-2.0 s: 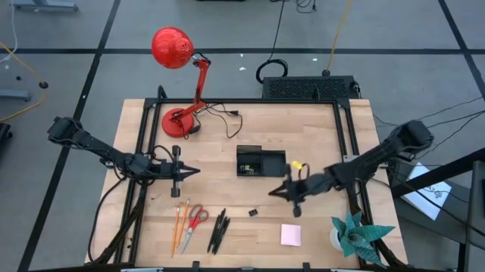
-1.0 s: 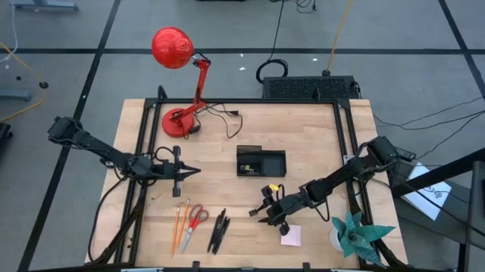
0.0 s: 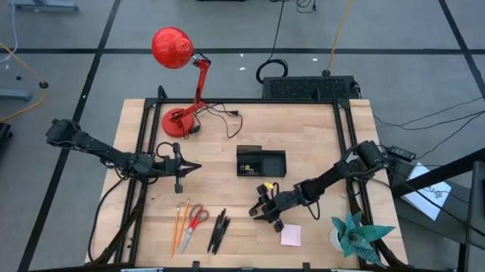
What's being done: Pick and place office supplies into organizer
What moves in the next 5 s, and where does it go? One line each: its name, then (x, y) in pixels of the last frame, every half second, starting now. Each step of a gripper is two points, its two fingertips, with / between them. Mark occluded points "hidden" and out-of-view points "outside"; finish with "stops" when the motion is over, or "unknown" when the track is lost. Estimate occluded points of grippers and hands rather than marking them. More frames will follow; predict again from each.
black binder clip: (253, 212) (253, 212) (251, 205) (247, 176) (243, 167) stops
robot's right gripper: (253, 218)/(250, 211) (252, 215)/(251, 212) (250, 208)/(250, 208) (248, 168)/(248, 168) (244, 168)/(244, 168) (247, 165)/(247, 165) (247, 168)/(247, 165) (246, 164)/(247, 159) (261, 169)/(261, 169) (275, 163)/(275, 163) (274, 163)/(274, 163)

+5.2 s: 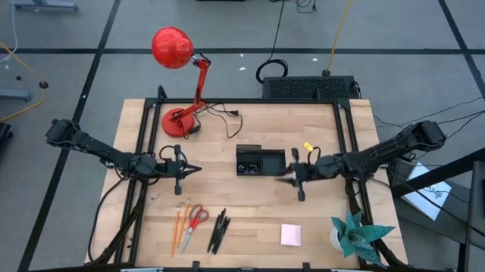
pink sticky notes: (291, 235) (291, 235) (291, 235) (291, 235) (291, 235) (291, 235) (291, 235) (291, 235) (289, 230) (288, 227) (288, 220)
pink sticky notes: (291, 236) (291, 236) (291, 236) (291, 236) (291, 236) (291, 236) (291, 236) (291, 236) (289, 231) (288, 227) (288, 221)
robot's right gripper: (274, 178)/(274, 175) (273, 216)/(269, 203) (280, 245)/(279, 228) (290, 251)/(293, 234) (295, 242)/(297, 224) (294, 251)/(296, 233) (297, 246)/(298, 229) (296, 241)/(297, 226) (293, 234)/(294, 226) (294, 231)/(294, 230) (291, 227)/(291, 227)

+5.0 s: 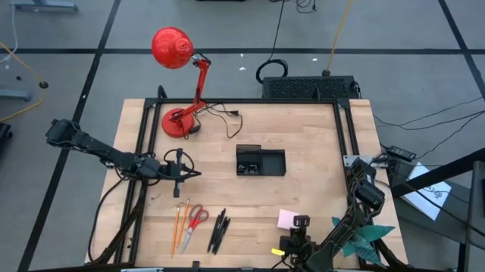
pink sticky notes: (288, 220) (284, 212) (277, 206) (275, 190) (274, 177) (273, 170) (272, 164) stops
pink sticky notes: (288, 221) (284, 213) (277, 207) (271, 208) stops
robot's right gripper: (291, 227)/(291, 227) (288, 220)/(288, 220) (283, 214)/(283, 214) (277, 199)/(277, 199) (285, 177)/(285, 177) (277, 167)/(277, 167) (277, 166)/(277, 166) (275, 165)/(275, 165) (274, 171)/(274, 169) (274, 172)/(274, 167) (265, 201)/(264, 195)

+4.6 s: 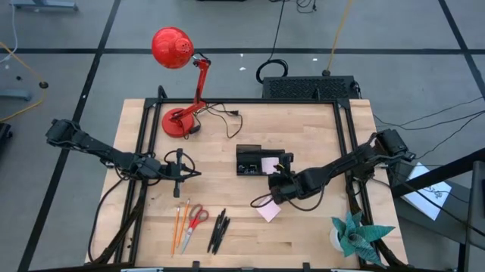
pink sticky notes: (268, 209) (268, 209) (268, 209) (268, 209) (268, 209) (268, 209) (268, 209) (269, 206) (267, 190) (270, 168) (271, 165)
robot's right gripper: (273, 172)/(273, 166) (266, 203)/(264, 196) (267, 203)/(265, 198) (264, 201)/(261, 195) (265, 203)/(262, 197) (265, 205)/(262, 200) (267, 203)/(266, 201) (266, 197)/(266, 197) (266, 185)/(266, 185) (274, 161)/(274, 161) (275, 151)/(275, 151)

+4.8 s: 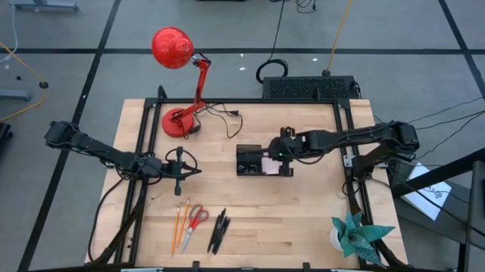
robot's right gripper: (276, 153)/(276, 153) (274, 155)/(274, 155) (276, 159)/(276, 159) (274, 159)/(274, 159) (275, 157)/(275, 157) (275, 155)/(275, 155) (275, 158)/(276, 153) (273, 157)/(274, 150) (273, 158)/(274, 149) (272, 156)/(275, 145) (262, 162)/(262, 159)

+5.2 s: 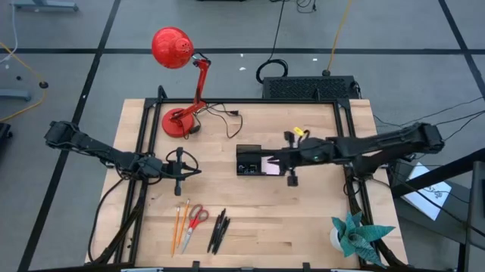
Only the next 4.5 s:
robot's left gripper: (202, 172)/(201, 172) (202, 172)/(201, 172) (202, 170)/(202, 170) (202, 171)/(202, 172) (194, 189)/(194, 190) (187, 200)/(190, 204) (183, 202)/(190, 208) (184, 205)/(191, 211) stops
robot's right gripper: (267, 161)/(267, 160) (293, 154)/(293, 154) (297, 157)/(297, 157) stops

